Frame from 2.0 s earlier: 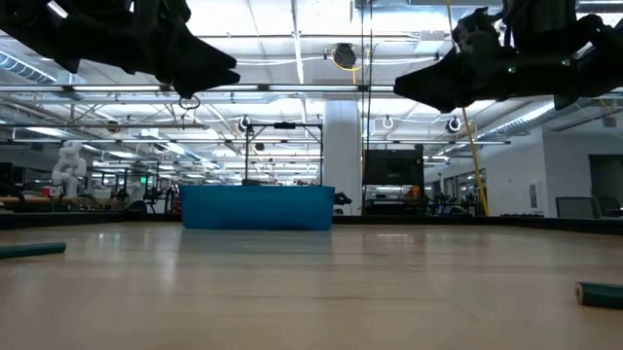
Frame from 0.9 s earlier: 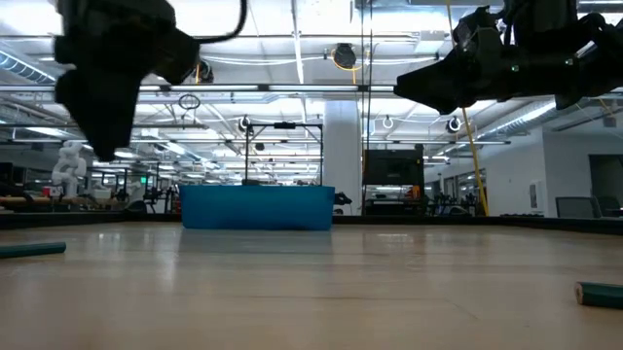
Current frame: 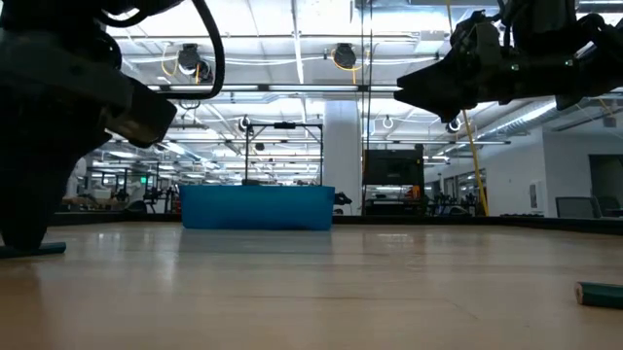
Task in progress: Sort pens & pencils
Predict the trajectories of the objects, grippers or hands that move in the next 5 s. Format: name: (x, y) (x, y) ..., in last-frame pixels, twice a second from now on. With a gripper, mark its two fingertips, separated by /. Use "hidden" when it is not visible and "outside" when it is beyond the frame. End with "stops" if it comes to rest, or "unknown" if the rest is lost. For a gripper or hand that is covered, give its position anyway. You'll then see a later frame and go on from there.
green pencil: (31, 250) (30, 251) (28, 252) (28, 252) (28, 252) (28, 252) (28, 252) (28, 252) (30, 252) (65, 248) (101, 244)
robot's left gripper: (17, 243)/(26, 244) (24, 244)/(25, 244) (22, 245)/(24, 244) (17, 251)/(20, 251) (14, 251)/(17, 250) (16, 246)/(18, 245) (18, 246)/(21, 244) (19, 248)/(21, 247) (28, 247)/(28, 246) (85, 241)/(85, 241) (224, 224)/(224, 224)

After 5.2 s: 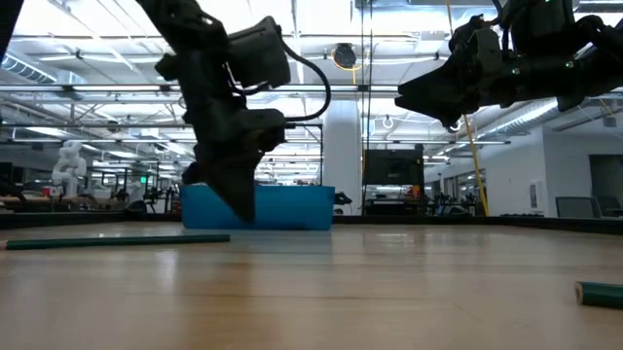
green pencil: (115, 242) (115, 242) (115, 242) (115, 242) (115, 242) (116, 239) (118, 233) (121, 227) (159, 200) (243, 150) (318, 94)
robot's left gripper: (247, 219)/(247, 219) (142, 171)/(142, 171) (30, 206)/(22, 206) outside (11, 245)/outside (27, 245)/outside (5, 250)/(3, 251) (9, 250)/(9, 250) (56, 220)/(56, 220) (162, 170)/(162, 170) (276, 140)/(276, 140)

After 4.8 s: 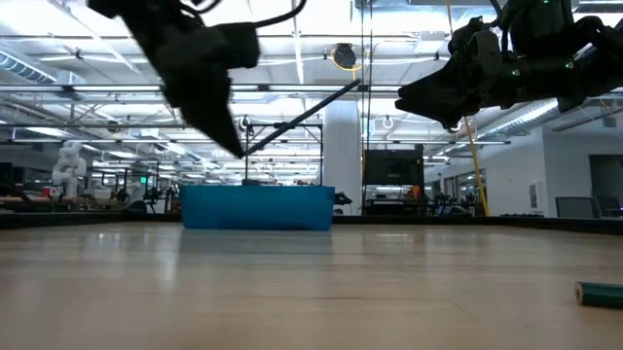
green pencil: (299, 120) (347, 56) (293, 46) (286, 43) (295, 43) (329, 48) (337, 53) (348, 54) (374, 57) (399, 59) (415, 60)
robot's left gripper: (237, 156)/(237, 156) (315, 108)/(315, 108) (283, 99)/(283, 99) (271, 80)/(271, 80) (283, 96)/(283, 96) (315, 101)/(315, 101) (321, 111)/(321, 111) (321, 113)/(321, 111) (260, 73)/(260, 60) (215, 47)/(212, 34) (215, 49)/(213, 36)
robot's right gripper: (399, 94)/(397, 105) (399, 94)/(397, 106) (398, 92)/(397, 104) (396, 59)/(392, 73) (347, 70)/(348, 82) (329, 53)/(329, 69) (331, 43)/(330, 55) (330, 51)/(330, 52) (373, 61)/(372, 62) (404, 62)/(403, 63) (404, 60)/(404, 61)

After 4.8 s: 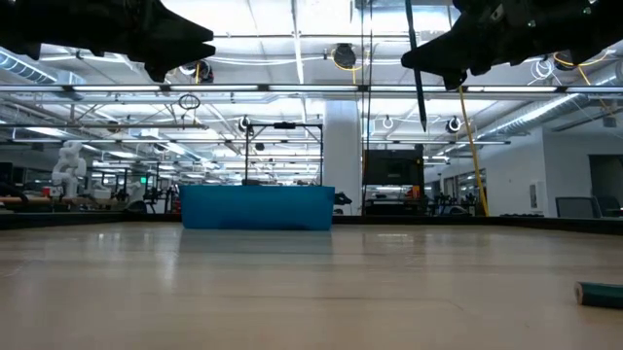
robot's left gripper: (215, 49)/(213, 35) (215, 49)/(213, 36) (215, 49)/(213, 36) (215, 50)/(213, 37) (215, 50)/(213, 36) (215, 50)/(213, 36) (215, 51)/(213, 37) (215, 52)/(213, 38) (210, 65)/(207, 54) (229, 68)/(221, 56) (243, 69)/(237, 57)
robot's right gripper: (404, 60)/(404, 61) (427, 2)/(425, 5) outside outside outside outside outside (391, 27)/(390, 27) (392, 51)/(389, 58) (393, 49)/(388, 61) (393, 55)/(388, 66)

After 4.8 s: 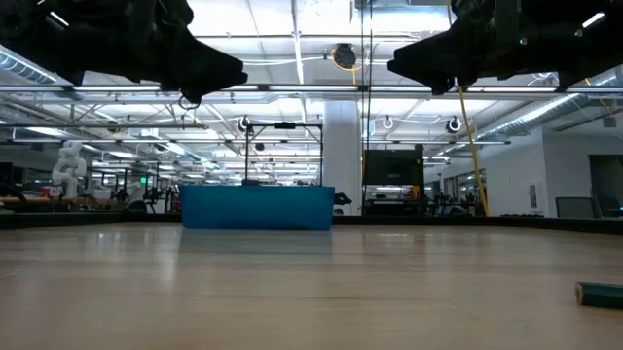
green pencil: (600, 295) (600, 295) (600, 295) (600, 295) (600, 295) (600, 295) (600, 295) (600, 295) (589, 289) (574, 286) (541, 272)
robot's right gripper: (393, 54)/(389, 66) (393, 54)/(389, 66) (393, 56)/(389, 68) outside/(418, 23) outside/(468, 40) outside outside outside outside outside outside

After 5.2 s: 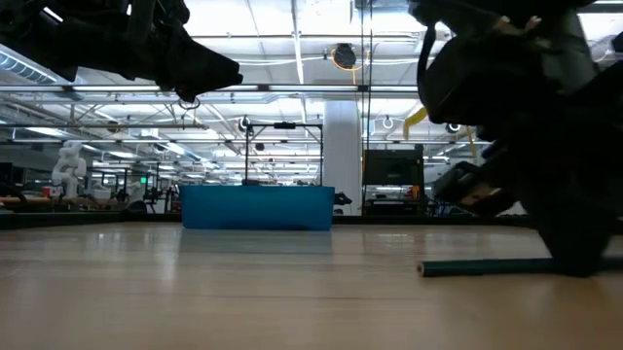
green pencil: (526, 265) (483, 254) (480, 251) (479, 250) (479, 250) (476, 248) (470, 245) (463, 241) (427, 175) (391, 108) (355, 42)
robot's left gripper: (242, 77)/(238, 67) (241, 79)/(237, 70) (241, 80)/(237, 70) (241, 79)/(237, 69) (241, 79)/(237, 70) (241, 80)/(237, 70) (241, 80)/(237, 70) (241, 80)/(237, 70) (241, 80)/(237, 70) (241, 80)/(237, 70) (255, 53)/(252, 42)
robot's right gripper: (559, 261)/(559, 261) (495, 247)/(495, 247) (547, 153)/(547, 153) (575, 187)/(570, 190) (564, 209)/(534, 216) (580, 224)/(546, 229) (584, 250)/(549, 248) (559, 250)/(558, 250) (544, 231)/(544, 231) (421, 138)/(421, 138) (379, 92)/(379, 92)

